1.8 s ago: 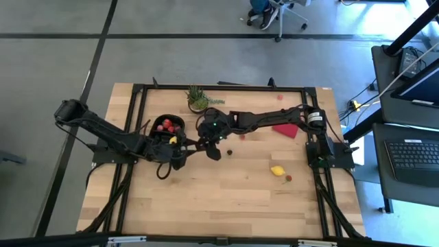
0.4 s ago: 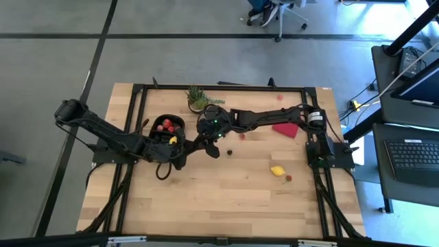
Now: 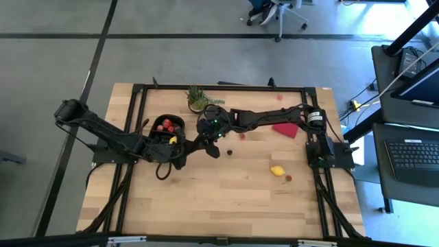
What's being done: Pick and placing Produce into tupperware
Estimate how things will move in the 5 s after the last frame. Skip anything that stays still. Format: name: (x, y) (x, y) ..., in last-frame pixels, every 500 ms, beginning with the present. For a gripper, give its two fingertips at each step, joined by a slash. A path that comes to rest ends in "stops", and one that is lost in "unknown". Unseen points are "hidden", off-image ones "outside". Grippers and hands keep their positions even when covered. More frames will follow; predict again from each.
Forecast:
robot's left gripper: (199, 143)/(198, 147) (197, 139)/(197, 142) (181, 137)/(181, 140) (166, 144)/(168, 149) (170, 140)/(173, 149) (186, 138)/(188, 150) stops
robot's right gripper: (193, 152)/(192, 148) (197, 154)/(196, 148) (206, 155)/(205, 146) (204, 152)/(204, 143) (219, 153)/(218, 144) (227, 156)/(225, 148) (228, 156)/(226, 148) (229, 155)/(227, 147) (231, 155)/(229, 149) (220, 151)/(219, 147) (204, 152)/(204, 148)

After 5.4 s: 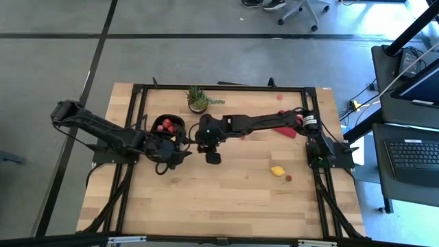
robot's left gripper: (195, 143)/(192, 152) (200, 144)/(197, 151) (201, 146)/(199, 151) (201, 145)/(199, 149) (200, 147)/(197, 150) (200, 146)/(198, 149) (199, 146)/(198, 148) (184, 140)/(183, 144) (176, 141)/(177, 145) (161, 142)/(163, 146) (159, 140)/(163, 145)
robot's right gripper: (199, 153)/(198, 148) (198, 154)/(197, 149) (196, 154)/(195, 149) (196, 154)/(195, 150) (196, 156)/(195, 152) (196, 157)/(195, 153) (198, 160)/(196, 150) (210, 155)/(210, 144) stops

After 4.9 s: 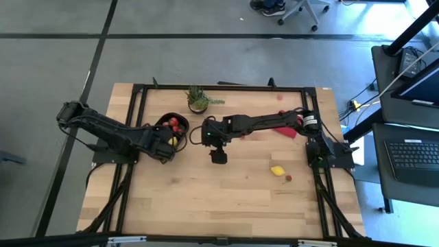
robot's left gripper: (159, 140)/(163, 144) (163, 136)/(169, 143) (189, 124)/(193, 134) (203, 133)/(203, 143) (202, 134)/(202, 144) (202, 134)/(202, 144) (202, 134)/(202, 144) (202, 134)/(202, 144) (199, 127)/(201, 137) (201, 132)/(201, 141) (202, 131)/(201, 139)
robot's right gripper: (210, 155)/(210, 144) (213, 155)/(212, 144) (223, 142)/(223, 131) (227, 136)/(224, 125) (226, 134)/(223, 123) (228, 136)/(225, 126) (226, 135)/(224, 126) (227, 135)/(226, 130) (219, 133)/(219, 129) (200, 136)/(200, 132) (196, 141)/(196, 137)

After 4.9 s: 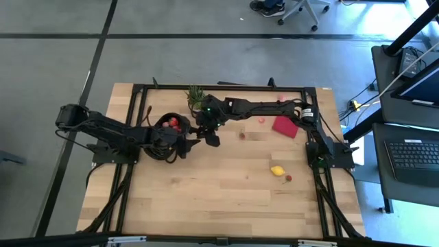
robot's left gripper: (202, 130)/(201, 139) (202, 134)/(201, 138) (201, 133)/(201, 136) (193, 128)/(193, 132) (166, 139)/(168, 143) (159, 140)/(162, 146) (168, 130)/(173, 138) (191, 126)/(195, 135) stops
robot's right gripper: (197, 141)/(196, 136) (196, 143)/(195, 139) (197, 144)/(196, 137) (213, 142)/(213, 132) (213, 142)/(212, 132) (214, 142)/(214, 132) (231, 142)/(231, 132) (241, 141)/(242, 130) (243, 143)/(244, 132) (246, 143)/(246, 134) (244, 140)/(244, 137)

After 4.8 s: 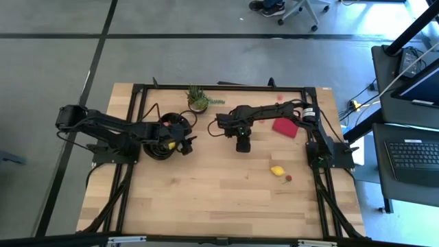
robot's left gripper: (193, 127)/(197, 136) (195, 129)/(196, 139) (202, 136)/(199, 143) (203, 143)/(201, 147) (202, 142)/(201, 146) (203, 140)/(200, 147) (203, 140)/(200, 147) (203, 145)/(202, 148) (203, 144)/(202, 146) (199, 136)/(198, 138) (180, 127)/(181, 130)
robot's right gripper: (245, 141)/(245, 137) (229, 142)/(229, 138) (207, 148)/(206, 144) (203, 148)/(202, 144) (202, 148)/(201, 144) (201, 149)/(200, 145) (199, 149)/(198, 145) (199, 152)/(198, 149) (199, 152)/(198, 148) (212, 151)/(211, 144) (217, 144)/(217, 136)

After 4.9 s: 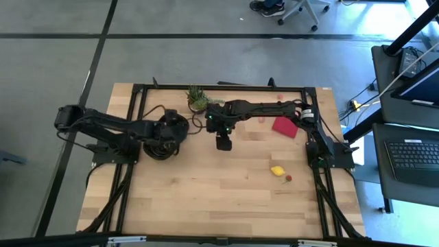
robot's right gripper: (217, 144)/(217, 137) (222, 145)/(222, 138) (250, 144)/(252, 136) (258, 137)/(260, 128) (258, 117)/(264, 112) (257, 124)/(263, 119) (260, 126)/(264, 121) (264, 130)/(269, 125) (262, 128)/(267, 123) (263, 125)/(265, 123) (244, 129)/(245, 127)

